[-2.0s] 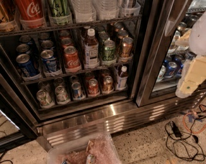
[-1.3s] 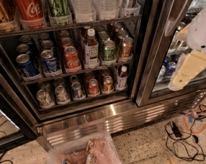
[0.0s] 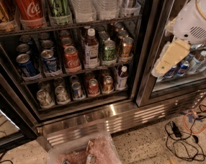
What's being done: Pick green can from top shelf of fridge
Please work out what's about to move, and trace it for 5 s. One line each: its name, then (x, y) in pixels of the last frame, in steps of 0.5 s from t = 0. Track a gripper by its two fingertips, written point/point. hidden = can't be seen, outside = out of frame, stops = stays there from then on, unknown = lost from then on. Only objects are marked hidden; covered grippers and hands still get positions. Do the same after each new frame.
robot gripper: (155, 74)/(166, 28) (142, 68)/(157, 24) (134, 64)/(152, 22) (125, 63)/(147, 23) (110, 62)/(136, 26) (107, 62)/(132, 27) (98, 61)/(126, 26) (87, 58)/(119, 25) (82, 56)/(114, 24) (77, 54)/(110, 24) (71, 51)/(106, 25)

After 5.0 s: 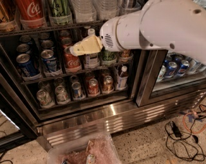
robot gripper: (71, 51)/(106, 25) (66, 47)/(104, 24) (59, 42)/(100, 22) (60, 41)/(104, 21) (63, 40)/(114, 20) (63, 38)/(116, 21) (59, 37)/(112, 20) (52, 35)/(105, 18) (51, 31)/(104, 16) (53, 26)/(106, 14) (56, 21)/(108, 12)

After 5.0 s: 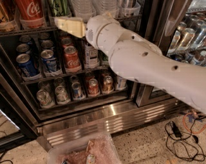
robot gripper: (56, 21)/(108, 12) (66, 15)/(116, 12) (64, 17)/(113, 14) (63, 19)/(113, 16) (63, 19)/(113, 16) (64, 19)/(114, 16) (65, 20)/(114, 16) (65, 20)/(114, 16) (65, 20)/(114, 16) (61, 19)/(110, 14) (62, 18)/(111, 13)

